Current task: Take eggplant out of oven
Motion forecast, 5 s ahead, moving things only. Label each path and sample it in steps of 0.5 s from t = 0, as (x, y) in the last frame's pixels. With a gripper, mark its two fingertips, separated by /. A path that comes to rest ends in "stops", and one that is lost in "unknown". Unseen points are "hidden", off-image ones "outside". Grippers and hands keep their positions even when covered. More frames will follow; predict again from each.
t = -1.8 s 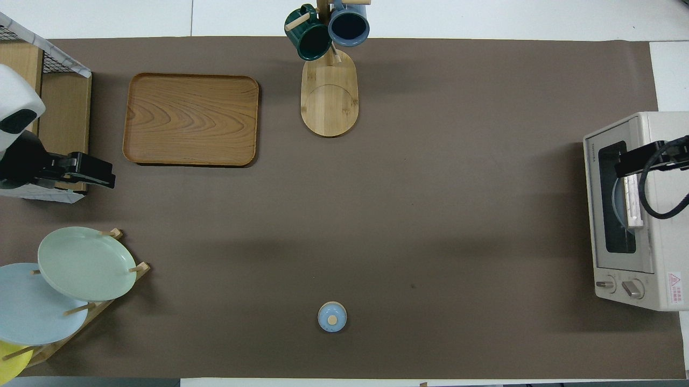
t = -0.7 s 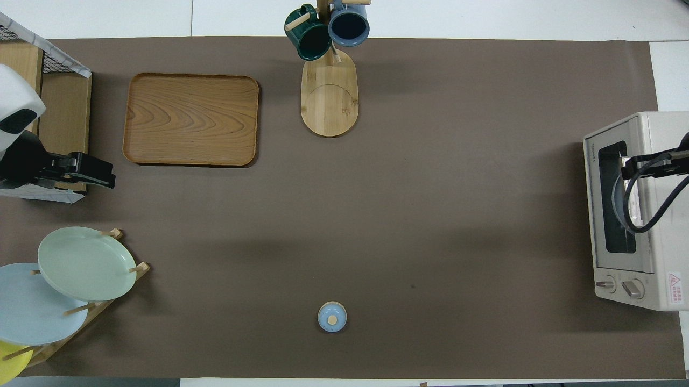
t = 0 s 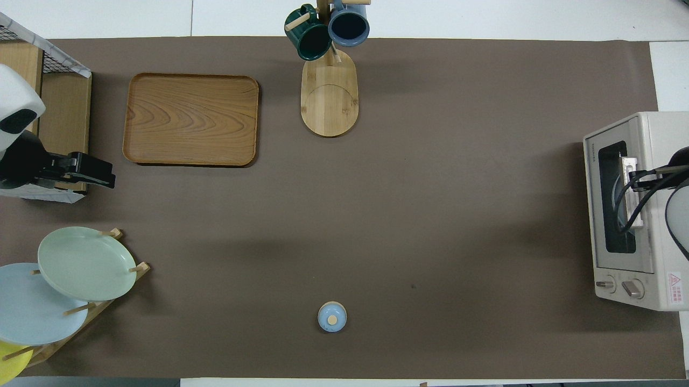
toaster oven door: (620, 196) (616, 196) (585, 198) (564, 201) (559, 202) (559, 202) (559, 202) (559, 202) hidden (559, 202) (559, 202)
light blue plate: (649, 198) hidden hidden hidden hidden hidden hidden (601, 194) (545, 186) (402, 202) (342, 211)
dark purple eggplant: hidden hidden hidden hidden hidden hidden hidden (606, 186) hidden (405, 198) (359, 209)
robot's left gripper: (108, 180)/(50, 180) (108, 180)/(50, 180) (108, 180)/(50, 180) (108, 180)/(50, 180) (108, 180)/(50, 180) (108, 180)/(50, 180) (108, 180)/(50, 180) (108, 180)/(50, 180) (107, 179)/(50, 180) (98, 178)/(41, 180) (85, 172)/(27, 177)
robot's right gripper: (632, 191)/(631, 191) (616, 191)/(616, 191) (536, 189)/(536, 189) (518, 192)/(517, 192) (514, 189)/(513, 189) (561, 190)/(537, 190) (573, 197)/(552, 197) (561, 204)/(560, 204) (487, 198)/(485, 198) (360, 211)/(359, 211) (299, 216)/(298, 216)

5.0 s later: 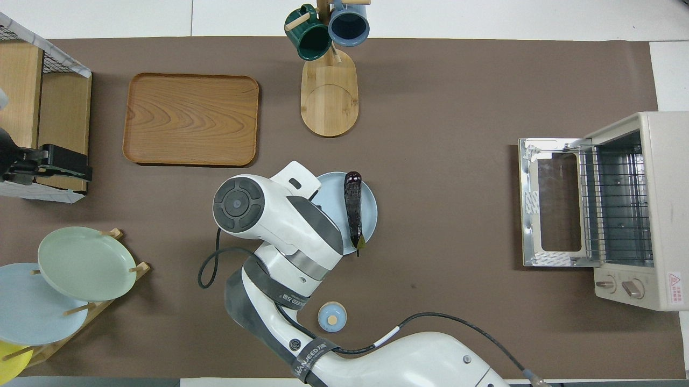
toaster oven door: (559, 202) (559, 202) (559, 202) (559, 202) (559, 202) (559, 202) (586, 197) (608, 196) (620, 196) stops
dark purple eggplant: (354, 210) hidden (350, 215) (350, 215) (350, 215) (350, 215) (339, 213) (302, 182) (237, 144) (183, 118) (177, 114)
robot's left gripper: (84, 172)/(27, 176) (83, 168)/(26, 173) (186, 166)/(133, 175) (332, 197)/(289, 198) (375, 226)/(337, 224) (370, 220)/(334, 218) (343, 207)/(332, 206) (329, 191)/(317, 191) (212, 125)/(200, 127) (179, 110)/(167, 112) (181, 111)/(161, 113)
robot's right gripper: (299, 215)/(297, 215) (332, 193)/(322, 193) (474, 185)/(473, 185) (496, 198)/(496, 198) (508, 203)/(508, 203) (515, 202)/(515, 202) (562, 196)/(562, 196) (634, 201)/(630, 202) (645, 198)/(626, 204) (658, 186)/(606, 198) (651, 180)/(595, 190)

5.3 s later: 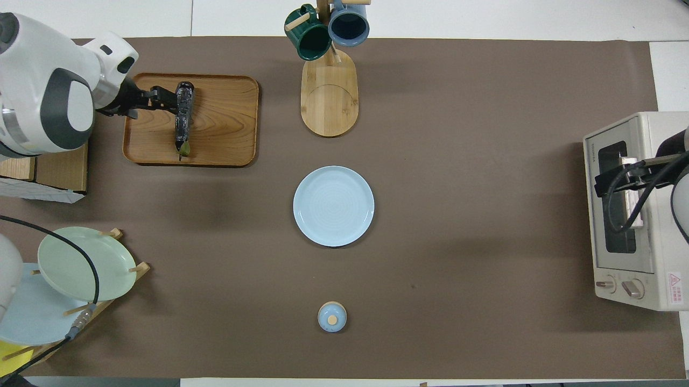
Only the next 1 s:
robot's left gripper: (172, 107)/(134, 111) (120, 110)/(72, 116) (90, 179)/(34, 183)

